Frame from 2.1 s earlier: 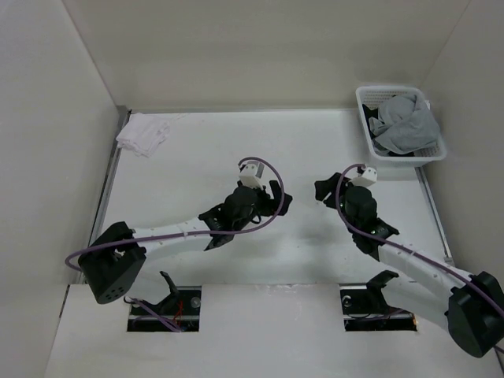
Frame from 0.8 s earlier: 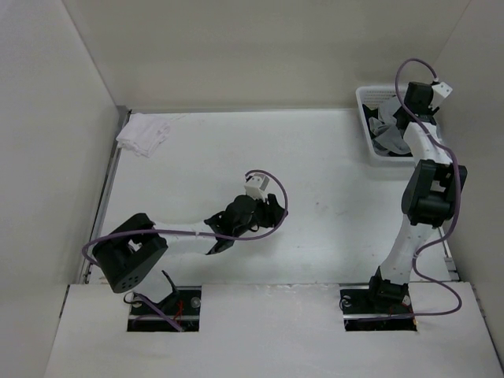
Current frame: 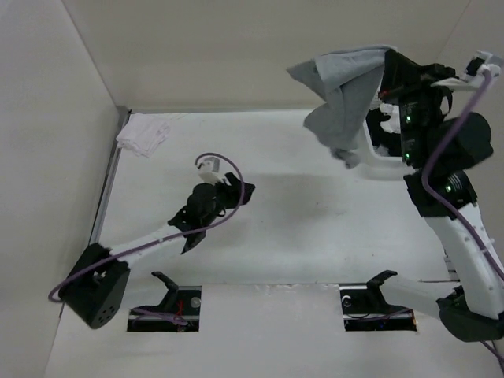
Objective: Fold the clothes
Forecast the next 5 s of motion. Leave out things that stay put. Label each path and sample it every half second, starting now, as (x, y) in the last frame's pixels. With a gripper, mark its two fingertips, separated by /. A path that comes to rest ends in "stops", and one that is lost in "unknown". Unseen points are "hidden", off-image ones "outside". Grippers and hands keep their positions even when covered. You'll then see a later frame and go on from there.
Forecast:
gray tank top: (343, 96) (264, 213) (246, 251) (246, 251) (246, 251) (246, 251) (246, 250) (258, 222) (276, 158) (281, 187) (298, 206)
robot's left gripper: (241, 187)/(253, 185) (195, 190)/(206, 182) (240, 218)/(251, 218) (261, 226)/(272, 233) (257, 226)/(263, 230) (248, 210)/(251, 211) (258, 221)/(270, 228) (256, 224)/(259, 225) (242, 161)/(244, 161) (211, 164)/(214, 164) (217, 213)/(222, 212)
robot's right gripper: (390, 49)/(390, 49) (288, 208)/(293, 207) (289, 233)/(295, 234) (295, 240)/(302, 241) (291, 243)/(301, 244) (275, 252)/(275, 252) (274, 244)/(274, 244) (282, 240)/(282, 240) (291, 159)/(291, 159) (310, 154)/(310, 154) (302, 158)/(309, 160)

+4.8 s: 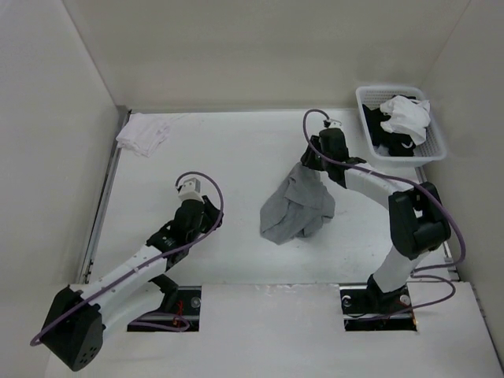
gray tank top: (298, 206) (298, 206) (298, 206) (298, 206) (291, 178) (279, 126) (275, 103) (261, 152) (248, 194) (249, 191) (248, 181)
robot's left gripper: (217, 213)/(222, 212) (248, 235)/(257, 235) (258, 229)/(269, 229) (266, 225)/(273, 225) (265, 219)/(267, 219) (238, 110)/(241, 109) (198, 89)/(202, 88) (180, 202)/(191, 196) (192, 215)/(202, 209) (222, 156)/(230, 151) (210, 179)/(222, 174)
robot's right gripper: (302, 158)/(309, 160) (325, 186)/(328, 187) (317, 205)/(320, 206) (317, 209)/(318, 209) (319, 192)/(319, 192) (332, 71)/(332, 71) (350, 95)/(350, 95) (259, 269)/(259, 269) (278, 205)/(279, 205) (300, 206)/(307, 207) (315, 209)/(323, 212)

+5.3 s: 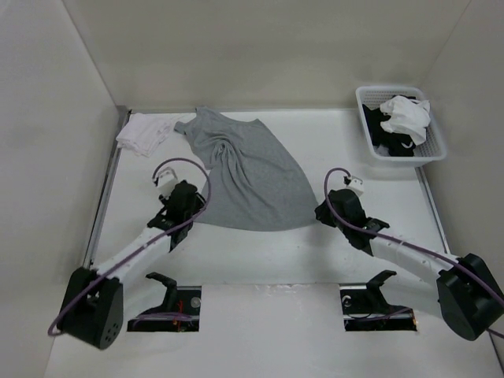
gray tank top: (247, 174) (247, 174) (247, 174) (247, 175) (246, 175) (246, 176) (246, 174) (263, 158) (258, 176) (253, 139) (251, 81)
robot's left gripper: (185, 202)/(195, 196) (186, 223)/(195, 216) (191, 218)/(194, 216) (189, 211)/(191, 209) (184, 214)/(186, 213) (183, 216)/(185, 214) (185, 206)/(187, 205) (108, 117)/(110, 116) (123, 79)/(125, 77) (155, 58)/(157, 55) (115, 21)/(118, 18)
robot's right gripper: (316, 209)/(320, 210) (315, 213)/(320, 214) (313, 210)/(320, 213) (319, 216)/(327, 219) (318, 216)/(326, 219) (315, 218)/(320, 220) (318, 199)/(318, 199) (424, 112)/(424, 112) (376, 59)/(376, 59) (328, 32)/(328, 32) (366, 11)/(366, 11)

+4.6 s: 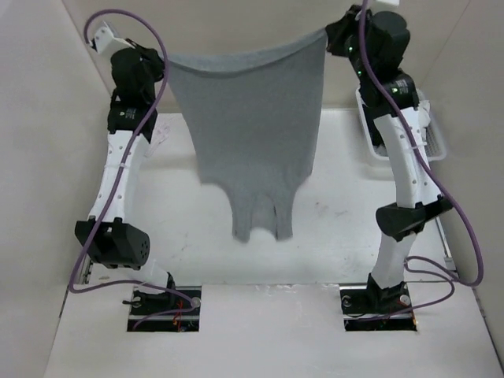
gray tank top: (253, 131) (251, 71) (250, 138) (248, 198) (250, 196) (253, 179) (254, 169) (254, 169) (254, 169) (254, 169) (248, 171)
robot's left gripper: (151, 51)/(154, 49) (118, 28)/(120, 25) (160, 163)/(162, 162) (164, 223)/(165, 221) (173, 181)/(175, 179) (183, 118)/(185, 116) (189, 141)/(195, 135) (183, 203)/(189, 195) (186, 198)/(191, 193) (185, 199)/(186, 197) (181, 203)/(183, 201)
robot's right gripper: (330, 24)/(330, 24) (362, 20)/(362, 20) (331, 170)/(331, 170) (315, 258)/(315, 258) (325, 188)/(325, 188) (322, 123)/(322, 123) (313, 135)/(321, 140) (312, 191)/(313, 191) (310, 198)/(316, 201) (312, 199)/(319, 203) (307, 203)/(311, 206)

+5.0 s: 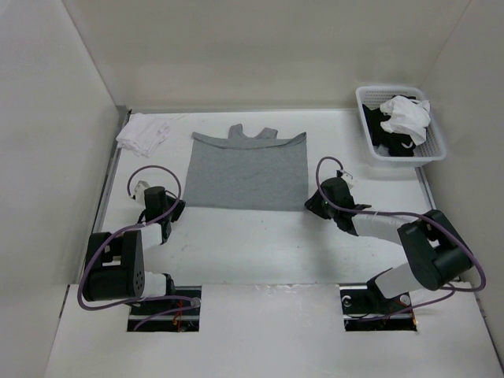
gray tank top: (247, 172) (248, 172) (250, 174) (250, 183) (251, 192) (252, 201) (253, 200) (254, 199) (254, 198) (256, 198) (250, 199)
robot's left gripper: (181, 203)/(183, 201) (182, 202)/(183, 200) (184, 189)/(185, 188) (134, 152)/(135, 151) (170, 172)/(172, 170) (185, 147)/(186, 146) (180, 153)/(181, 152) (177, 200)/(178, 199) (186, 208)/(189, 204) (225, 204)/(230, 201) (200, 206)/(205, 202)
robot's right gripper: (306, 203)/(311, 206) (305, 204)/(309, 207) (312, 194)/(312, 194) (369, 162)/(369, 162) (325, 171)/(325, 171) (316, 141)/(316, 141) (324, 154)/(324, 154) (327, 193)/(327, 193) (324, 204)/(328, 207) (312, 194)/(322, 200) (301, 193)/(308, 199)

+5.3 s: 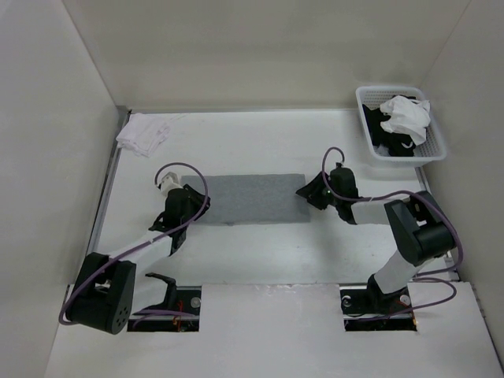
gray tank top: (246, 199) (252, 202) (270, 206) (272, 206) (261, 205) stops
robot's left gripper: (203, 201)/(208, 197) (209, 198)/(214, 194) (226, 204)/(232, 201) (218, 193)/(223, 190) (216, 197)/(221, 194) (267, 192)/(269, 192) (258, 200)/(260, 200) (213, 212)/(217, 211) (199, 196)/(213, 190) (187, 206)/(201, 196) (185, 209)/(198, 199)
robot's right gripper: (297, 193)/(303, 198) (304, 206)/(304, 206) (329, 199)/(329, 199) (274, 179)/(274, 179) (235, 184)/(245, 186) (284, 190)/(284, 190) (289, 194)/(289, 194) (290, 193)/(290, 193) (299, 171)/(310, 174) (327, 187)/(343, 195) (326, 188)/(342, 196)

